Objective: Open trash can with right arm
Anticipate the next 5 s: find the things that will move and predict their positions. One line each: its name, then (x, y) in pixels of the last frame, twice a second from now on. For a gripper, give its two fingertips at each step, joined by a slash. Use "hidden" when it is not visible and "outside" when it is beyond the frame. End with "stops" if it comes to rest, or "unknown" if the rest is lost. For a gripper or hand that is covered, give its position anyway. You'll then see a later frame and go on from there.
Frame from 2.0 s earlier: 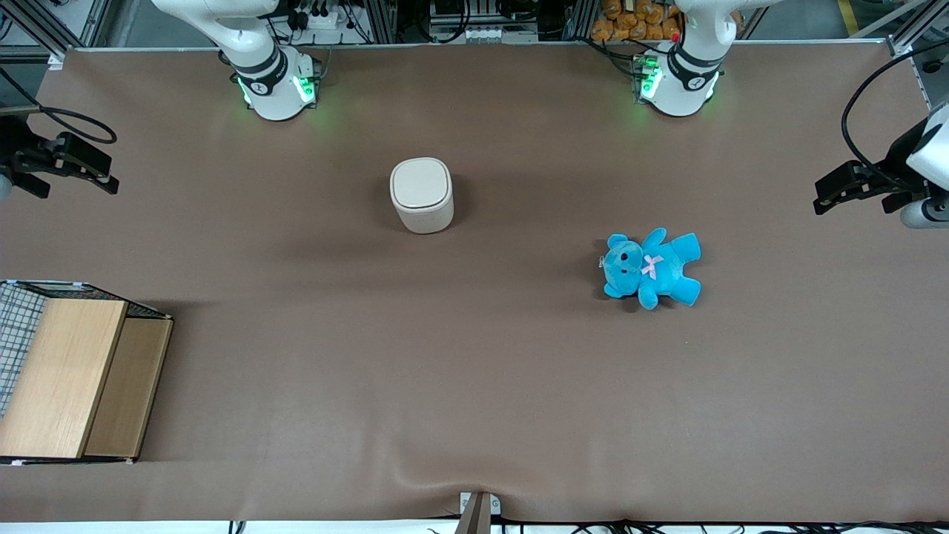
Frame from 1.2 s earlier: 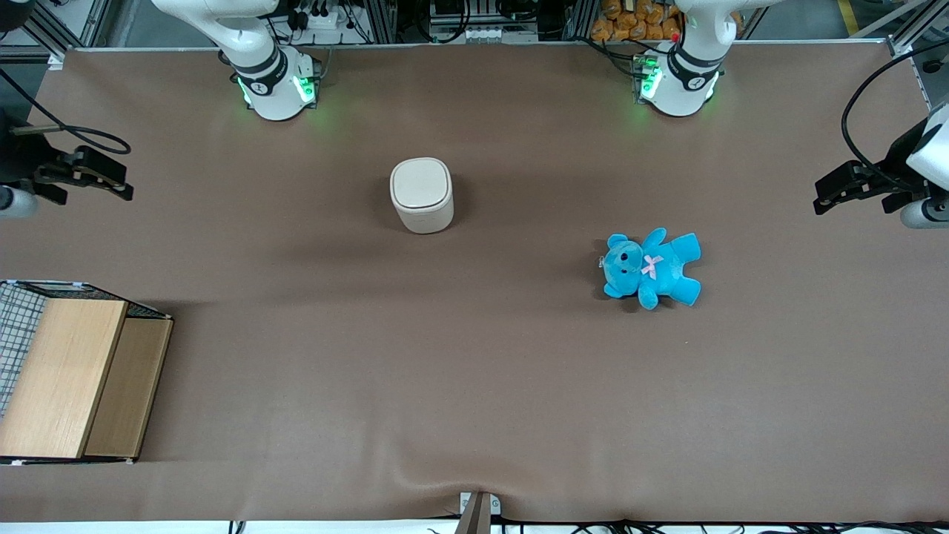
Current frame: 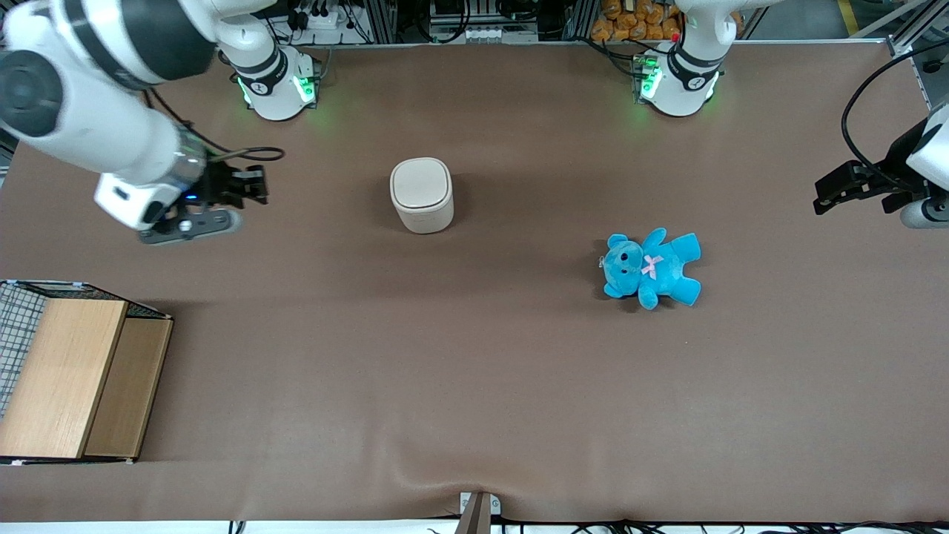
gripper: (244, 202)/(266, 198) (314, 195)/(315, 195) (371, 181)/(372, 181) (393, 182)/(393, 182) (395, 183)/(396, 183) (397, 185)/(397, 185) (402, 186)/(402, 186) (402, 187)/(403, 187) (401, 181)/(401, 180) (408, 169)/(409, 169) (409, 152)/(432, 150)

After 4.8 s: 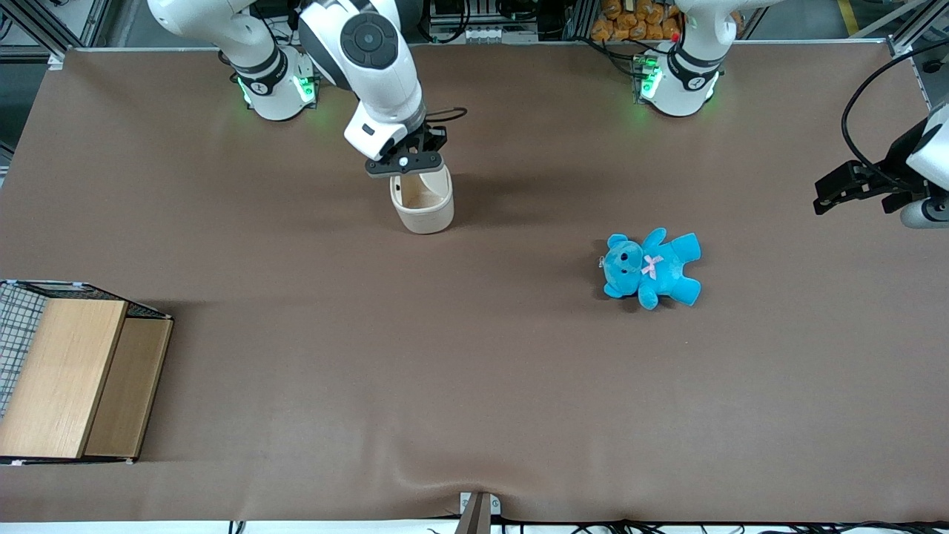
gripper: (412, 158)/(424, 157) (378, 156)/(423, 154) (304, 177)/(353, 183) (253, 190)/(302, 200) (217, 202)/(265, 211) (182, 195)/(233, 202) (125, 167)/(179, 171) (85, 189)/(142, 193) (58, 196)/(116, 199) (39, 195)/(99, 197) (36, 191)/(97, 191)

